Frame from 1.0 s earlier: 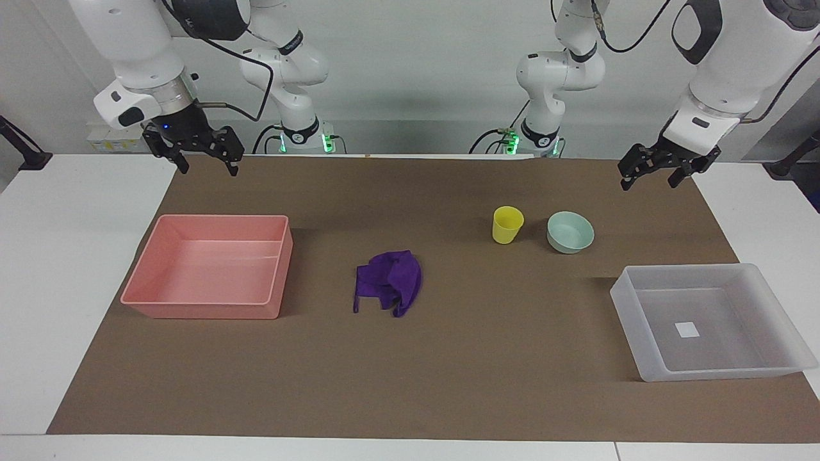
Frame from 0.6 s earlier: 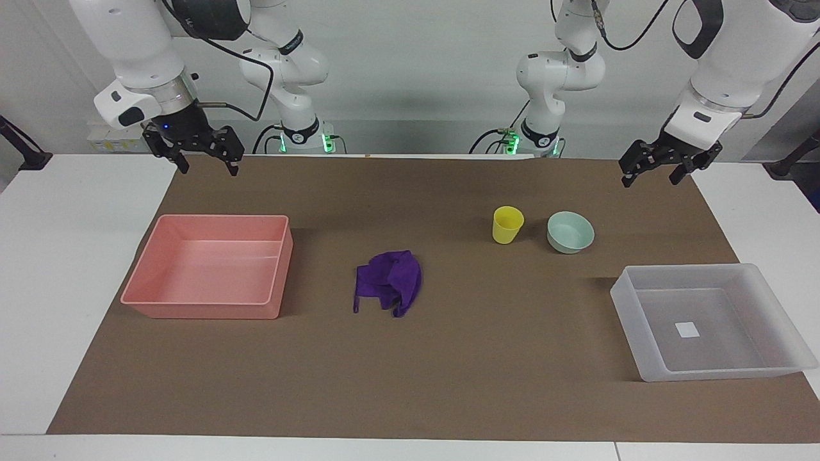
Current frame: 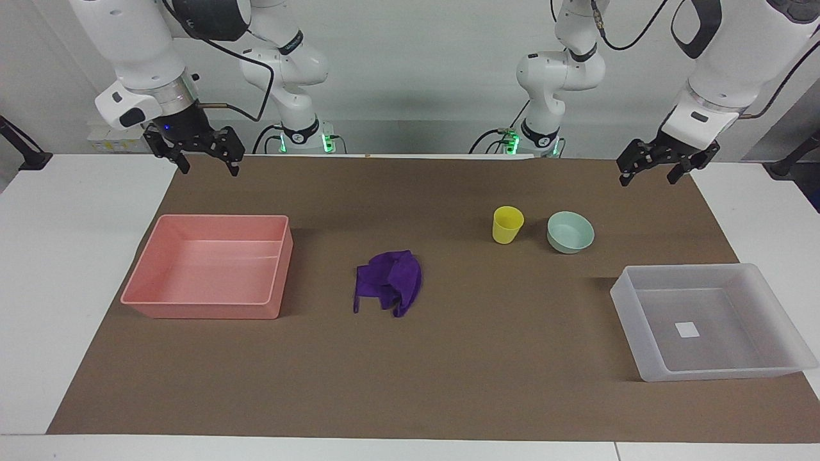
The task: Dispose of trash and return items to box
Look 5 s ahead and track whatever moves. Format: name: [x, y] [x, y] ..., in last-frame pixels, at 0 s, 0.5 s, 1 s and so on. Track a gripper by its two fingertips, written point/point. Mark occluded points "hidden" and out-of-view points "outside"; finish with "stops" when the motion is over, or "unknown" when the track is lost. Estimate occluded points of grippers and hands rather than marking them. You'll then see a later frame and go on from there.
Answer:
purple cloth: [388, 280] [388, 280] [388, 280] [388, 280] [388, 281] [388, 283] [380, 274] [331, 248] [237, 225] [200, 233] [212, 252]
pale green bowl: [570, 232] [570, 232] [570, 232] [570, 232] [572, 230] [583, 223] [644, 251] [712, 308] [694, 322] [691, 325] [691, 328]
robot's left gripper: [625, 183]/[669, 181] [621, 182]/[664, 179] [587, 220]/[622, 217] [571, 231]/[600, 228] [581, 234]/[586, 233] [612, 219]/[613, 219] [703, 242]/[705, 242] [726, 310]/[727, 309] [705, 318]/[711, 316] [711, 310]/[740, 299] [609, 243]/[646, 239]
robot's right gripper: [189, 171]/[235, 173] [202, 180]/[247, 181] [290, 223]/[332, 224] [363, 269]/[401, 268] [388, 281]/[423, 279] [395, 286]/[410, 285] [388, 277]/[390, 277] [333, 232]/[335, 232] [228, 218]/[231, 218] [194, 225]/[196, 225] [209, 262]/[213, 262]

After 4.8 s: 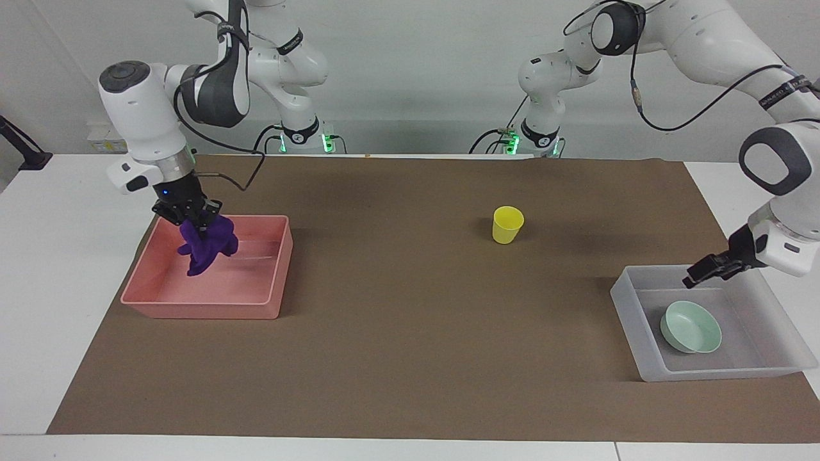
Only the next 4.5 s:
purple cloth: [208, 242] [222, 271] stops
yellow cup: [507, 224] [507, 224] [507, 224] [519, 222] [571, 220] [683, 242] [696, 301] [694, 318] stops
robot's left gripper: [652, 263]/[688, 257] [546, 213]/[581, 214] [504, 219]/[534, 220] [516, 228]/[524, 228] [580, 215]/[580, 215] [704, 236]/[705, 236] [714, 306]/[715, 306] [708, 312]/[722, 308] [705, 252]/[741, 247] [665, 202]/[709, 197]
robot's right gripper: [205, 251]/[208, 252] [204, 267]/[227, 267] [194, 252]/[235, 255] [206, 226]/[247, 233] [188, 182]/[231, 190] [182, 169]/[225, 176] stops

